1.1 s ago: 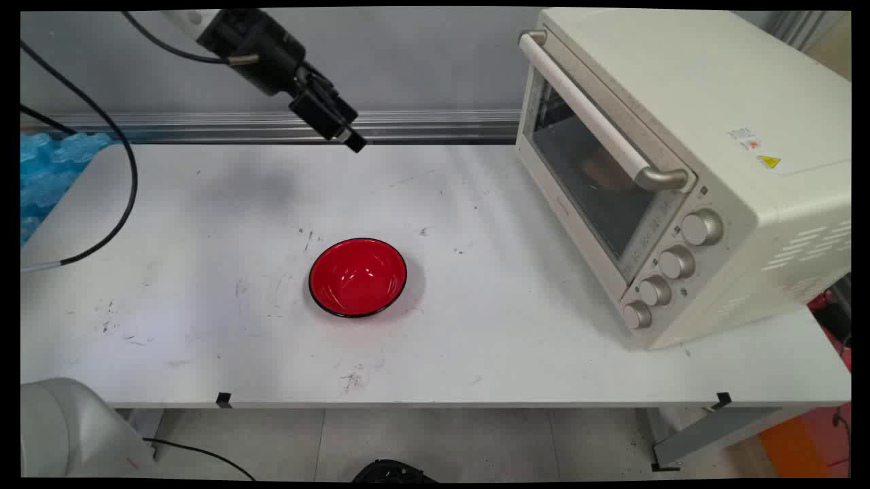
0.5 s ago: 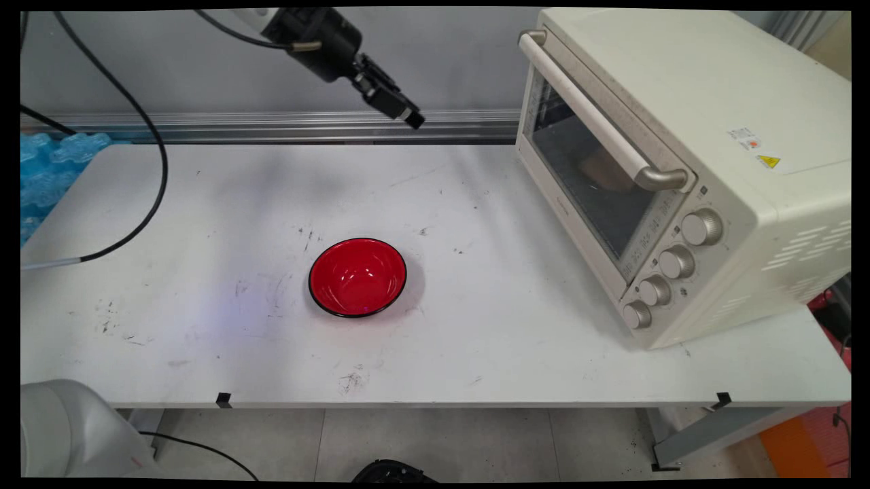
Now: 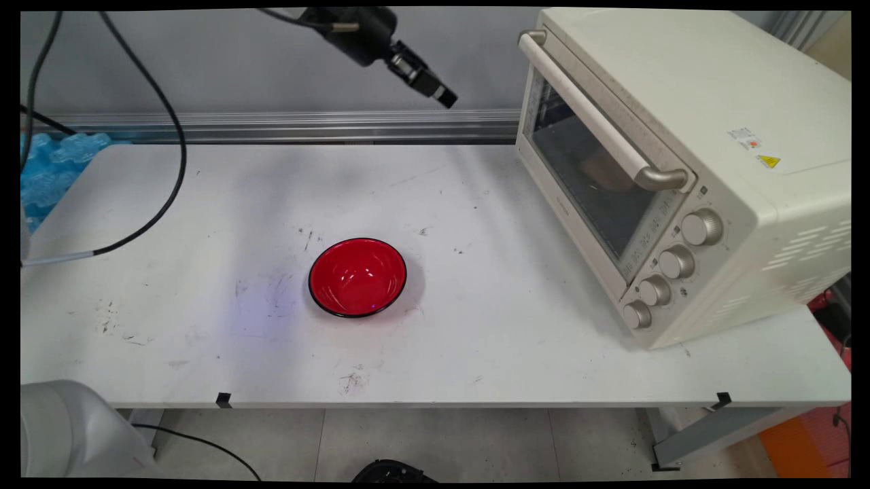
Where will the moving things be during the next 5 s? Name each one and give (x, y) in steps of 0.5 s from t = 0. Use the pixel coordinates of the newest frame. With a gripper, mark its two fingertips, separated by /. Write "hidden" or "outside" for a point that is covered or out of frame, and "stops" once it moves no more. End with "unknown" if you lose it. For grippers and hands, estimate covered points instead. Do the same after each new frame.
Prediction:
toaster oven door with handle: (593, 156) (593, 156) (593, 156) (593, 156) (593, 156) (593, 156) (593, 156) (590, 157) (584, 160) (575, 164) (567, 168)
black robot gripper: (449, 106)/(454, 99) (487, 78)/(492, 71) (518, 57)/(523, 50) (552, 48)/(557, 41) (570, 53)/(575, 46) (577, 69)/(582, 62) (584, 85)/(590, 78) (583, 96)/(589, 89) (573, 104)/(578, 98) (559, 114)/(564, 107) (544, 124)/(550, 117)

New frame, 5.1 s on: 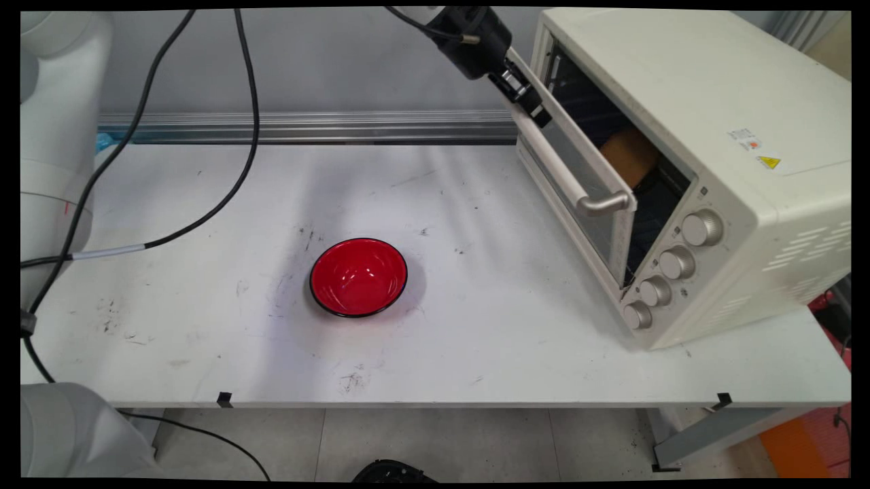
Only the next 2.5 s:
toaster oven door with handle: (565, 168) (552, 176) (538, 185) (527, 193) (516, 202) (510, 206)
black robot gripper: (542, 125)/(548, 118) (521, 140)/(527, 133) (499, 154)/(506, 149) (477, 170)/(484, 165) (456, 186)/(463, 180) (444, 194)/(451, 189)

